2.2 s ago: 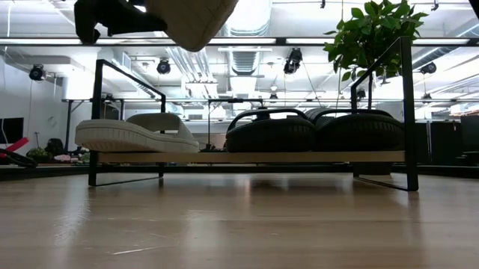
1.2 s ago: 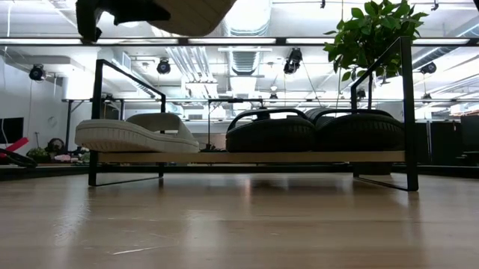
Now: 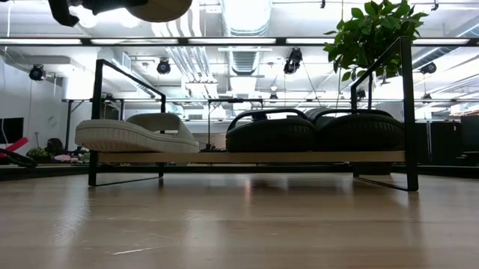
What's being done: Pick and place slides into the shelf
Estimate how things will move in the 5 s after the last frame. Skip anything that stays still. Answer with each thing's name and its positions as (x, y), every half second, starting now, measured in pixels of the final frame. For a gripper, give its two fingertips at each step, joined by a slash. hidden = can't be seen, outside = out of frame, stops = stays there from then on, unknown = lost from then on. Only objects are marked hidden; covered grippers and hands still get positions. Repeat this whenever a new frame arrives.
white slide sandal: (161, 2) (156, 3) (162, 4) (163, 4) (171, 5) (182, 3) (195, 5) (215, 25) (221, 58) (217, 79) (212, 100)
robot's left gripper: outside outside (144, 3)/(144, 4) (145, 5)/(145, 6) (146, 7)/(145, 9) (146, 5)/(146, 7) (136, 7)/(140, 17) (129, 7)/(135, 6) (124, 5)/(130, 2) stops
robot's right gripper: outside outside outside outside outside outside outside outside (226, 33)/(229, 30) (212, 48)/(216, 47) (210, 84)/(213, 81)

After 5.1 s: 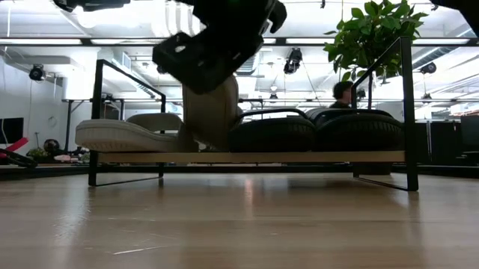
white slide sandal: (211, 105) (214, 106) (213, 110) (212, 117) stops
robot's left gripper: (124, 7)/(131, 5) (125, 8)/(131, 6) (124, 13)/(130, 12) (121, 11)/(127, 9) (121, 11)/(127, 9) (121, 12)/(127, 9) (120, 15)/(125, 3) (120, 13)/outside (118, 15)/(120, 1) (114, 16)/(116, 1) (114, 16)/(116, 1)
robot's right gripper: (211, 88)/(214, 85) (216, 89)/(219, 87) (205, 100)/(218, 92) (194, 103)/(212, 94) (174, 102)/(196, 98) (173, 21)/(192, 30) (190, 12)/(199, 8) outside outside outside/(239, 3) (244, 54)/(250, 55)

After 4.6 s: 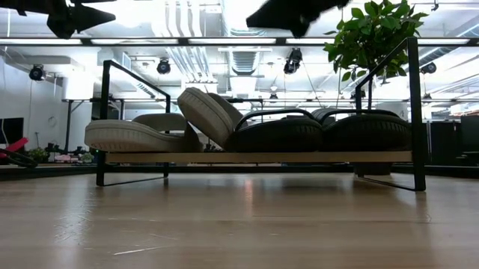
white slide sandal: (212, 119) (212, 119) (212, 119) (212, 119) (212, 118) (213, 115) (211, 80) (211, 87) (211, 95) (210, 101) (209, 104)
robot's right gripper: (246, 19)/(246, 22) (243, 62)/(249, 62) (226, 91)/(231, 86) (223, 104)/(228, 98) (224, 108)/(228, 104) (223, 101)/(223, 101) (222, 69)/(222, 69) (225, 84)/(225, 84) (228, 82)/(228, 82) (230, 97)/(230, 97) (219, 91)/(219, 91)

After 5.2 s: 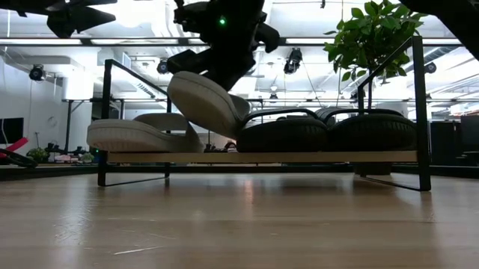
white slide sandal: (209, 105) (208, 110) (208, 122) (208, 125) (206, 127) (204, 127) (201, 128) stops
white slide sandal: (145, 134) (145, 134) (147, 134) (148, 134) (145, 134) (140, 134) (135, 133) stops
robot's right gripper: (220, 95)/(221, 95) (224, 105)/(224, 105) (225, 122)/(225, 122) (221, 130)/(221, 130) (218, 134)/(224, 130) (201, 121)/(218, 114) (204, 103)/(219, 100) (198, 64)/(198, 64) (200, 83)/(200, 83) (209, 110)/(209, 110) (213, 128)/(213, 128)

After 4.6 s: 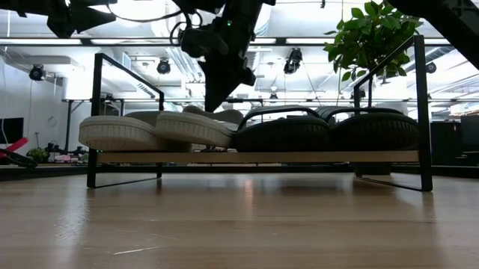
robot's right gripper: (208, 112)/(208, 112) (213, 129)/(213, 129) (198, 106)/(198, 106) (195, 113)/(195, 113) (204, 132)/(204, 132) (199, 127)/(199, 127) (184, 84)/(184, 84) (212, 118)/(212, 118) (223, 135)/(223, 135) (225, 140)/(225, 140) (202, 110)/(202, 110)

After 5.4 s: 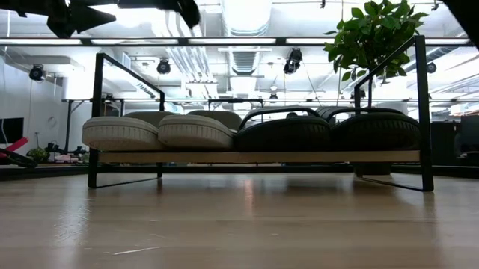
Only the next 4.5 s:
robot's left gripper: (114, 17)/(117, 4) (115, 19)/(117, 5) (115, 19)/(117, 5) (116, 20)/(118, 6) (117, 20)/(119, 6) (117, 20)/(119, 6) (117, 20)/(119, 6) (119, 20)/(121, 9) outside outside
robot's right gripper: (124, 10)/(124, 10) (139, 10)/(139, 10) (204, 21)/(204, 22) (246, 3)/(246, 3) outside (358, 17)/(357, 17) (381, 25)/(381, 25) (379, 49)/(379, 49) (378, 61)/(378, 61) (378, 63)/(378, 63)

